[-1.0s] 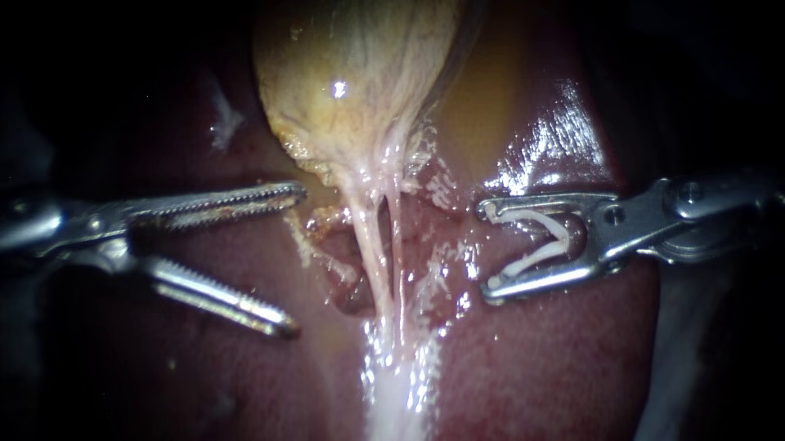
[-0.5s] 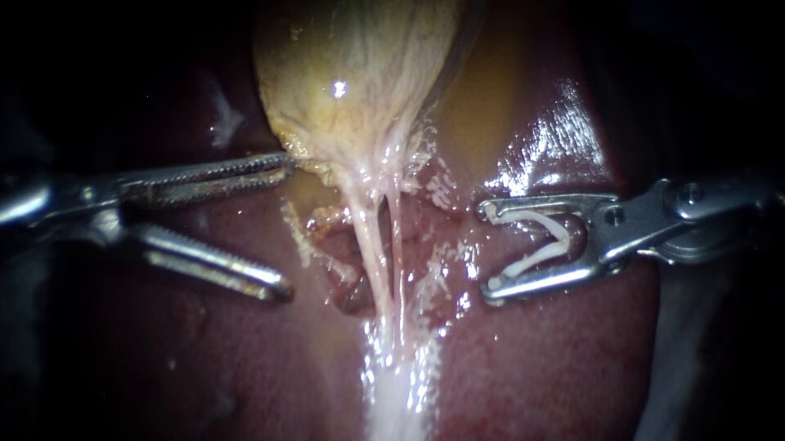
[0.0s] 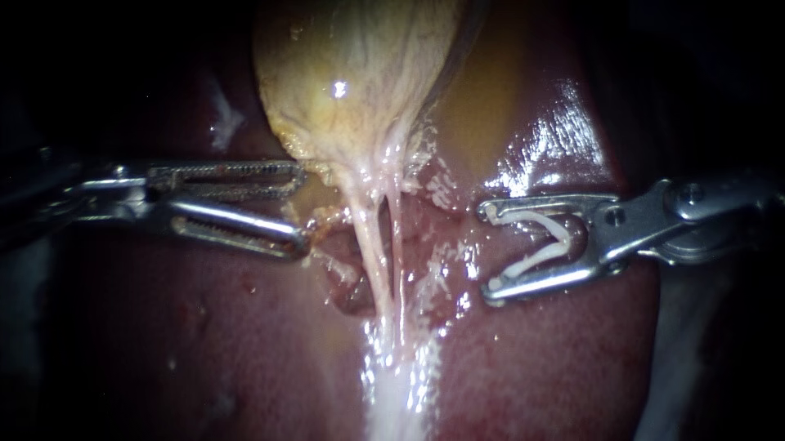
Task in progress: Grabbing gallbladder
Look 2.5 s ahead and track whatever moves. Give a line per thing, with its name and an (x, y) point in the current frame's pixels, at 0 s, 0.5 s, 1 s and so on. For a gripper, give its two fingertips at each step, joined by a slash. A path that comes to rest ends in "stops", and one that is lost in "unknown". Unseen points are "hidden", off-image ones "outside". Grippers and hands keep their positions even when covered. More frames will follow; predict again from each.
yellow gallbladder: (359, 76) (359, 76) (360, 73) (359, 72) (351, 75) (339, 77)
left gripper: (303, 172)/(307, 246) (302, 148)/(320, 200) (322, 143)/(334, 171) (333, 141)/(339, 150) (308, 151)/(313, 160) (284, 140)/(289, 149)

